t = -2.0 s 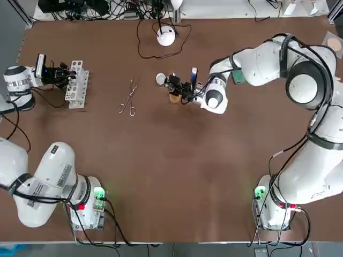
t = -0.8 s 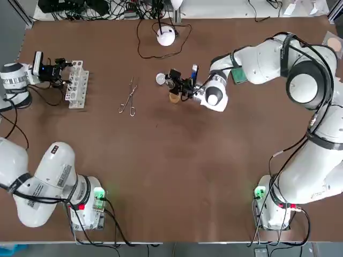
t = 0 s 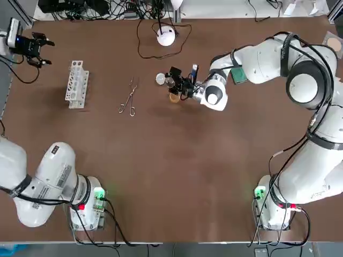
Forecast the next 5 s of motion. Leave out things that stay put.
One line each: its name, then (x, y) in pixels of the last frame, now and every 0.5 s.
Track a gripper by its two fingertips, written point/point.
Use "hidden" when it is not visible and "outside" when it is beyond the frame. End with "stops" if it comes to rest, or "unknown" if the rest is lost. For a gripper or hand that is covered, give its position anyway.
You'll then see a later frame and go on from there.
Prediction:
small clear glass beaker: (170, 82) (170, 82) (170, 81) (170, 81) (170, 81) (171, 80) (175, 75) (183, 66) (191, 58) (213, 64) (236, 70)
left gripper: (54, 44)/(51, 63) (55, 27)/(51, 44) (66, 13)/(63, 28) (74, 7)/(70, 21) (77, 3)/(72, 17) (75, 2)/(71, 15) outside outside outside outside outside
right gripper: (166, 75)/(168, 89) (166, 74)/(168, 89) (166, 74)/(168, 89) (166, 74)/(168, 89) (166, 73)/(168, 89) (167, 73)/(169, 88) (170, 68)/(173, 82) (178, 64)/(181, 73) (185, 59)/(188, 64) (207, 65)/(209, 71) (229, 71)/(231, 77)

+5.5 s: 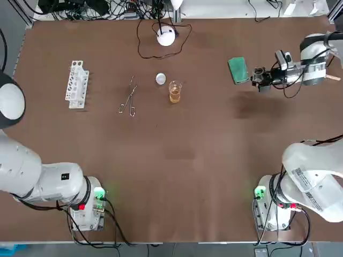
small clear glass beaker: (258, 76) (262, 82) (262, 85) (261, 90) (260, 97) (260, 102) stops
right gripper: (251, 77)/(253, 84) (256, 79)/(258, 90) (256, 81)/(258, 93) (255, 86)/(258, 99) (255, 93)/(257, 106) (253, 98)/(257, 111) (252, 99)/(257, 114) (251, 101)/(257, 116) (250, 102)/(257, 117) (252, 101)/(259, 117) (254, 98)/(262, 115)

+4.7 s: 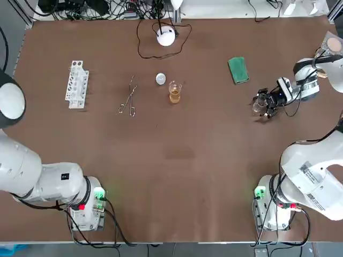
right gripper: (252, 100)/(260, 116) (255, 97)/(263, 113) (257, 92)/(265, 109) (264, 78)/(272, 92) (268, 68)/(276, 80) (271, 58)/(277, 67) (271, 50)/(274, 57) (269, 42)/(271, 46) (265, 37)/(271, 39) (261, 31)/(272, 32) (269, 18)/(284, 18)

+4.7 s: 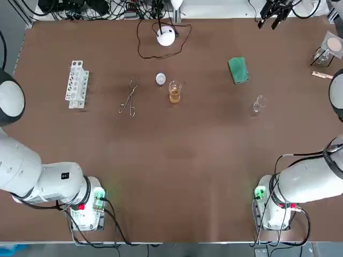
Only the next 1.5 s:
right gripper: (259, 28)/(273, 29) (276, 11)/(292, 11) (289, 1)/(307, 4) outside

